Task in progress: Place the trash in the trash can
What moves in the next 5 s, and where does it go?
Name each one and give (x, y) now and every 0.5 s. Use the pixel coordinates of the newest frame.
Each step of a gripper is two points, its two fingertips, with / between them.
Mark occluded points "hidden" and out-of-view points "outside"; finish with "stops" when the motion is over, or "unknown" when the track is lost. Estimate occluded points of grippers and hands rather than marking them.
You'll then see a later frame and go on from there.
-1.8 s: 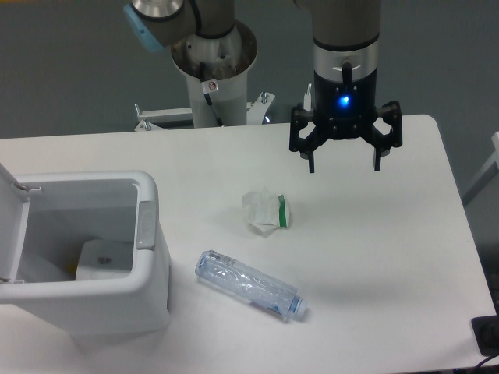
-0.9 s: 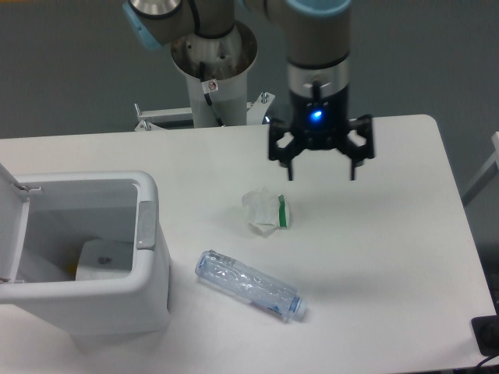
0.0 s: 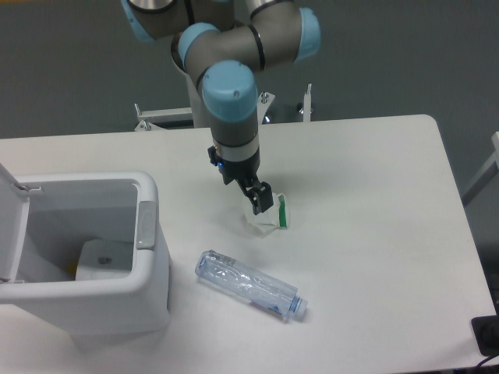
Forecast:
crumpled white and green wrapper: (266, 212) (266, 212) (266, 212) (267, 210) (260, 213) (242, 223) (173, 231) (109, 247) (112, 256) stops
gripper: (255, 210)/(228, 182) (259, 208)/(234, 180) (259, 211)/(237, 186) (250, 200)/(250, 200) (262, 193)/(262, 193) (250, 210)/(250, 210) (163, 201)/(163, 201) (70, 197)/(54, 192) (107, 197)/(37, 178) (252, 237)/(204, 247) (292, 270)/(260, 297)

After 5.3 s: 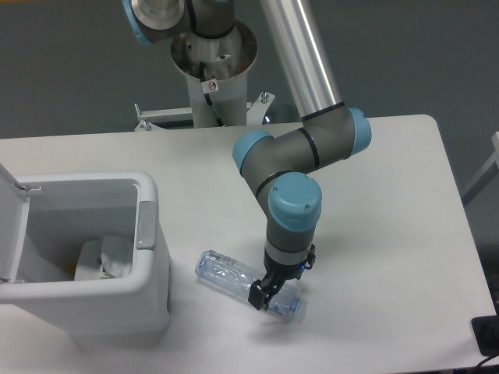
clear plastic bottle: (249, 285) (249, 285) (250, 282) (255, 278) (260, 281) (277, 298) (231, 281) (128, 246) (70, 253) (80, 243) (78, 240)
gripper: (295, 277)/(265, 305) (296, 287)/(267, 317) (291, 290)/(267, 314) (288, 292)/(269, 311) (292, 295)/(273, 314) (327, 316)/(298, 337) (279, 301)/(234, 309) (147, 275)/(93, 273) (92, 281)/(41, 274) (136, 250)/(56, 239) (317, 235)/(245, 243)

